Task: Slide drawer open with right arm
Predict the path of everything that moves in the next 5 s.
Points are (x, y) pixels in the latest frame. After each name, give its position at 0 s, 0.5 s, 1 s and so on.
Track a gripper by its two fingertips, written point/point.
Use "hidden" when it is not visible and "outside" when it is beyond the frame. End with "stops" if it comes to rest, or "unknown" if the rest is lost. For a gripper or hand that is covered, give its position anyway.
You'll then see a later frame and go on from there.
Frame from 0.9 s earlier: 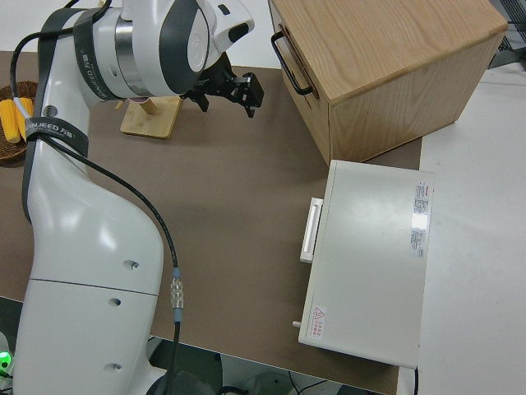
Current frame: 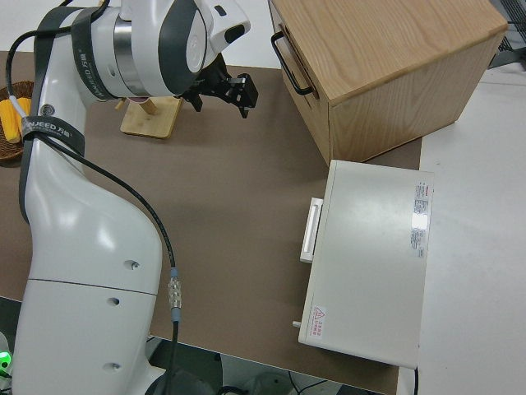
wooden drawer with black handle: (355, 45) (355, 45) (355, 45) (355, 45) (355, 45) (355, 45) (355, 45) (355, 45) (355, 45) (343, 51) (323, 60)
black robot gripper: (245, 117)/(198, 111) (243, 106)/(203, 111) (242, 94)/(209, 110) (240, 83)/(215, 109) (247, 68)/(232, 98) (253, 54)/(248, 89) (265, 50)/(264, 84) (276, 46)/(280, 79) (286, 54)/(288, 68) (276, 63)/(278, 69) (255, 72)/(257, 78)

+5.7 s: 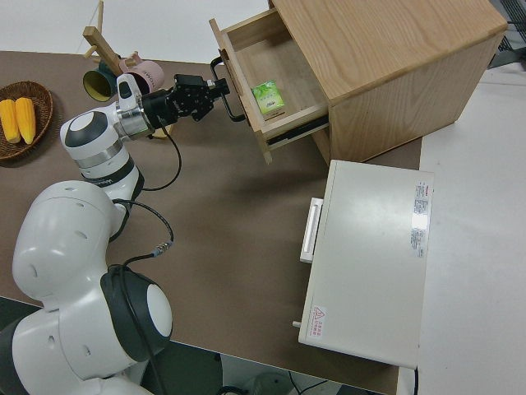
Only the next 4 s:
wooden drawer with black handle: (297, 72) (279, 80) (262, 88) (251, 94) stops
small green box: (268, 98) (251, 107) (234, 116) (223, 122) stops
black robot gripper: (226, 84)/(228, 90) (205, 91)/(208, 100) (185, 98)/(188, 111) (167, 103)/(171, 120) (157, 108)/(158, 126) (146, 112)/(146, 132) (149, 112)/(130, 127) (170, 110)/(134, 118) (205, 111)/(162, 111)

